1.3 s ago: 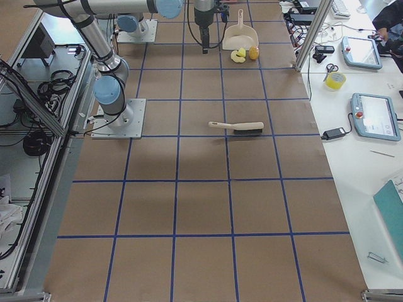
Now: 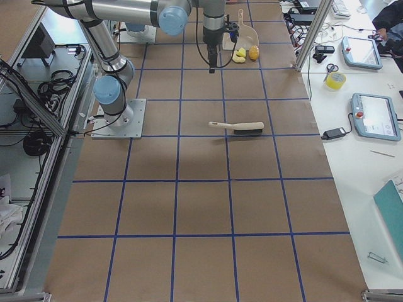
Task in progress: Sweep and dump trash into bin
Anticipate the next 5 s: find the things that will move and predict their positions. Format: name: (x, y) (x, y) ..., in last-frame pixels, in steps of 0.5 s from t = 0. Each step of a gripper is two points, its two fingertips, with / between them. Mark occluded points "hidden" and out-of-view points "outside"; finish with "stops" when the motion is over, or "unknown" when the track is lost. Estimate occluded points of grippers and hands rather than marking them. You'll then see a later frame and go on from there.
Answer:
cream hand brush with black bristles: (239, 128) (239, 128) (239, 128) (239, 128) (239, 128) (239, 128) (239, 117) (240, 101) (241, 85) (243, 74) (242, 66)
robot's left gripper: outside outside (244, 5)/(232, 7) (248, 12)/(236, 13) (247, 15)/(235, 15) (246, 17)/(234, 17) (245, 19)/(233, 18) (244, 20)/(232, 19) (240, 20)/(236, 20) stops
robot's right gripper: (211, 61)/(212, 74) (227, 92)/(229, 105) (228, 114)/(230, 128) (222, 118)/(224, 133) (218, 120)/(220, 134) (218, 124)/(219, 131) (220, 124)/(220, 128) (228, 105)/(228, 108) (224, 83)/(224, 86) (225, 72)/(225, 75) (225, 64)/(225, 67)

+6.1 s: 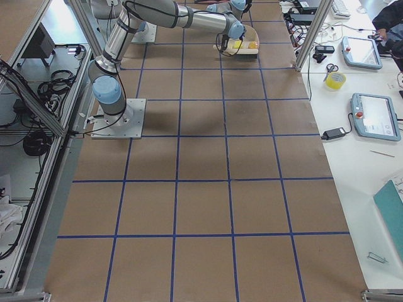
cream hand brush with black bristles: (238, 52) (236, 45) (235, 39) (235, 41) (236, 47) (241, 59) (247, 84) (251, 108) (251, 122) stops
beige dustpan: (241, 35) (241, 35) (241, 35) (242, 34) (244, 31) (248, 19) (242, 8) (236, 1) hidden hidden hidden
pale curved bread piece: (236, 46) (235, 41) (234, 36) (235, 35) (235, 36) hidden hidden hidden hidden hidden hidden
yellow-green chunk: (239, 43) hidden hidden hidden (241, 32) hidden hidden hidden hidden hidden hidden
orange potato-like lump: (253, 46) (251, 41) (249, 35) (249, 33) (250, 32) (252, 20) hidden hidden hidden hidden hidden
robot's left gripper: (241, 20)/(236, 19) (241, 20)/(236, 19) (241, 19)/(237, 19) (241, 19)/(237, 19) (242, 17)/(238, 17) (243, 6)/(239, 7) outside outside outside outside outside
robot's right gripper: (222, 49)/(222, 52) (220, 39)/(220, 42) (217, 33)/(217, 36) (216, 35)/(216, 38) (218, 41)/(218, 44) (222, 51)/(221, 54) (226, 79)/(225, 83) (230, 106)/(230, 110) (230, 120)/(231, 124) stops

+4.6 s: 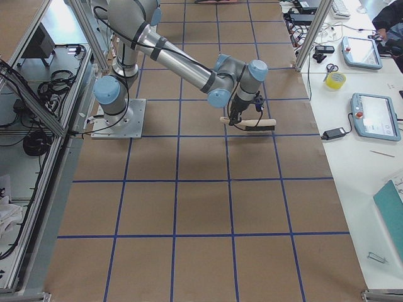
cream hand brush with black bristles: (251, 124) (249, 124) (247, 124) (244, 124) (242, 124) stops
robot's right gripper: (230, 122)/(230, 125) (229, 121)/(229, 125) (226, 121)/(226, 125) (226, 121)/(226, 126) (229, 117)/(229, 127) (236, 104)/(237, 118) (237, 82)/(238, 94) (235, 69)/(236, 81) (231, 55)/(234, 65) stops

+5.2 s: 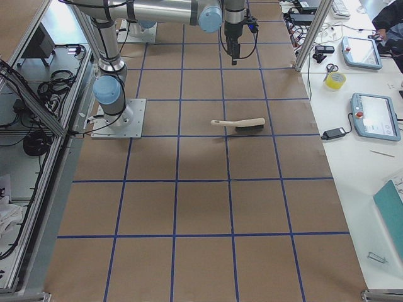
robot's left gripper: outside outside outside outside outside (236, 3)/(231, 3) (238, 13)/(233, 12) (240, 17)/(235, 17) (239, 17)/(235, 17) (239, 19)/(234, 18) (242, 17)/(233, 17)
robot's right gripper: (230, 55)/(234, 65) (230, 55)/(234, 65) (230, 54)/(234, 65) (226, 47)/(230, 57) (218, 41)/(221, 53) (216, 45)/(218, 57) stops

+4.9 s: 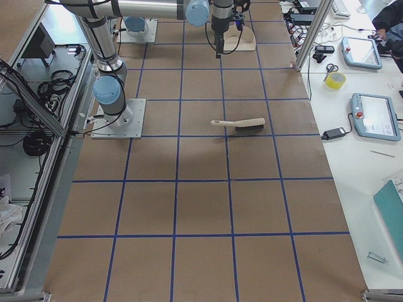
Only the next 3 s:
robot's left gripper: (240, 18)/(234, 18) (245, 11)/(233, 12) outside outside outside outside outside

